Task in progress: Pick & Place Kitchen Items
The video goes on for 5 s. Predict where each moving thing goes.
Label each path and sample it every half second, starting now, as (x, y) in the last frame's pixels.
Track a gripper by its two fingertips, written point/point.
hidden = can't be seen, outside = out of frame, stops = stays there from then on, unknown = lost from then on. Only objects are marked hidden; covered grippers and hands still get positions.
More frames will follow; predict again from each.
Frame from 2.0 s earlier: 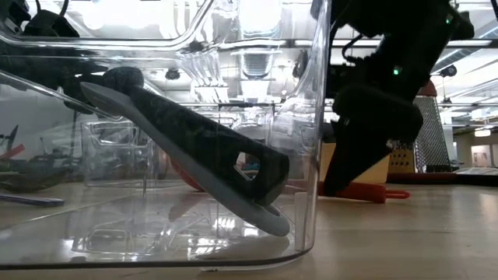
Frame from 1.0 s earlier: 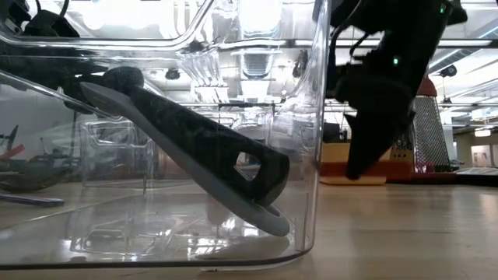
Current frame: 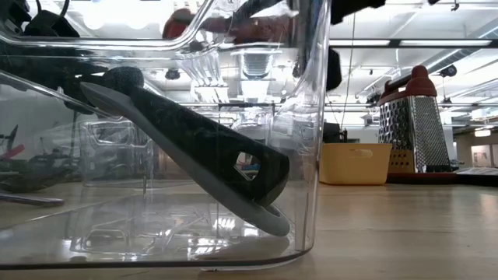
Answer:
red-handled utensil: (235, 28) (217, 59) (211, 90) (213, 126) (215, 135) stops
black serving spoon: (198, 135) (200, 134) (195, 142) (182, 157) (178, 163) stops
robot's left gripper: (114, 87)/(100, 72) (114, 88)/(100, 72) (114, 88)/(100, 73) (114, 88)/(100, 73) (114, 88)/(100, 73) (120, 71)/(108, 51) (125, 56)/(117, 33) (115, 38)/(105, 17) (93, 54)/(83, 32) (58, 98)/(44, 79) (6, 127)/outside
robot's right gripper: (223, 28)/(227, 38) (181, 56)/(187, 69) (179, 52)/(198, 83) (181, 5)/(209, 62) (257, 25)/(268, 51) (293, 66)/(297, 71) (320, 58)/(320, 58) (341, 74)/(341, 74) (360, 49)/(360, 49) (367, 74)/(367, 74) (369, 80)/(368, 81)

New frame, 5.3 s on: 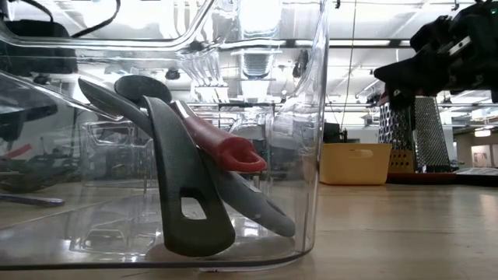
thin purple utensil: (28, 200) (28, 200) (28, 200) (28, 200) (28, 200) (26, 196) (22, 176) (23, 111) (49, 28) (109, 16) (160, 21)
robot's left gripper: outside outside outside outside outside outside outside outside (3, 35)/outside (125, 13)/(123, 13) (190, 23)/(188, 25)
robot's right gripper: (373, 74)/(373, 74) (367, 74)/(367, 74) (371, 86)/(371, 86) (372, 93)/(372, 93) (372, 94)/(372, 94) (372, 94)/(372, 94) (372, 94)/(372, 94) (372, 94)/(372, 94) (371, 82)/(371, 82) (368, 52)/(366, 58) (311, 16)/(309, 40)

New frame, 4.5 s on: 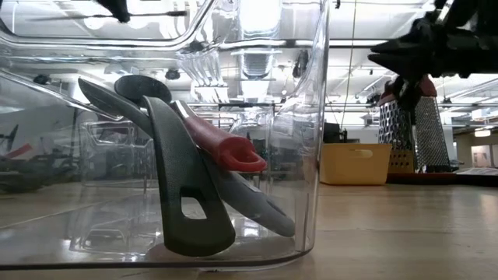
thin purple utensil: (109, 16) (160, 21) (190, 24) (191, 24) (191, 25) (192, 27) (193, 30) (258, 76) (306, 107) (322, 133) hidden
robot's left gripper: (125, 13)/(123, 13) (190, 23)/(188, 25) (200, 18)/(199, 20) (200, 18)/(199, 20) (201, 17)/(200, 19) (201, 16)/(200, 18) (208, 10)/(203, 18) (204, 11)/(201, 16) (195, 31)/(191, 39) stops
robot's right gripper: (368, 52)/(366, 58) (311, 16)/(309, 40) (262, 1)/(263, 29) outside/(239, 23) (238, 13)/(239, 20) (239, 19)/(239, 20) (241, 30)/(241, 31) (286, 65)/(286, 65) (335, 94)/(336, 94) (348, 116)/(349, 115) (356, 130)/(357, 130)

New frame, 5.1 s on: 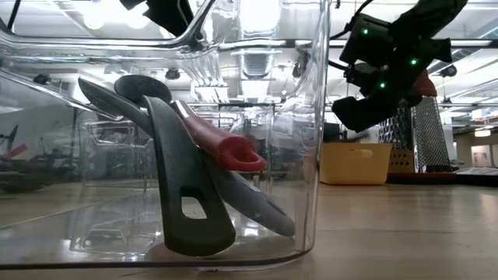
robot's left gripper: (193, 28)/(189, 35) (180, 39)/(175, 44) (87, 59)/(76, 57) outside outside outside outside outside outside outside outside
robot's right gripper: (356, 131)/(359, 130) (345, 128)/(355, 126) (335, 117)/(347, 115) (335, 118)/(345, 116) (336, 117)/(343, 116) (336, 115)/(341, 115) (336, 115)/(339, 115) (335, 115)/(340, 114) (334, 115)/(341, 114) (336, 115)/(339, 114) (322, 107)/(325, 107)

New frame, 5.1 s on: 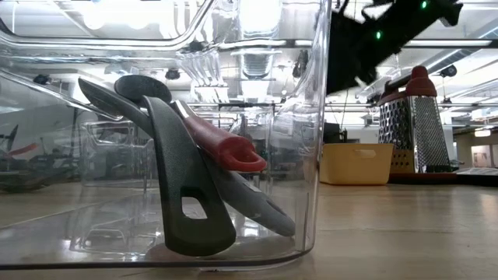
slim dark red utensil: hidden hidden hidden hidden hidden hidden (40, 16) (153, 25) (232, 40) (299, 58) (322, 82)
robot's left gripper: outside outside outside outside outside outside outside outside outside outside (167, 0)/outside
robot's right gripper: (310, 98)/(312, 99) outside outside outside outside outside outside outside outside (297, 24)/(297, 24) (319, 64)/(319, 64)

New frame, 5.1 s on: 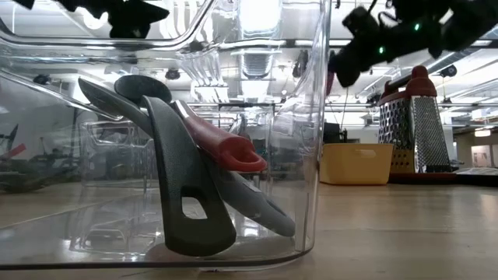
slim dark red utensil: (327, 87) (329, 126) (338, 122) (346, 118) (350, 137) (345, 151) stops
yellow plastic bin: (352, 164) (349, 164) (349, 164) (349, 164) (349, 164) (360, 164) stops
robot's left gripper: (163, 4)/outside (154, 17)/outside (153, 16)/outside (151, 23)/(141, 4) (148, 29)/(138, 10) (148, 28)/(138, 10) (144, 21)/(132, 2) (94, 9)/outside (1, 48)/outside outside outside
robot's right gripper: (321, 69)/(321, 69) (320, 97)/(320, 97) (319, 87)/(319, 87) (334, 85)/(334, 85) (332, 119)/(332, 119) (331, 134)/(331, 134) (326, 116)/(334, 117) (310, 66)/(318, 73) (293, 50)/(298, 58) (288, 59)/(294, 68) (286, 58)/(292, 67)

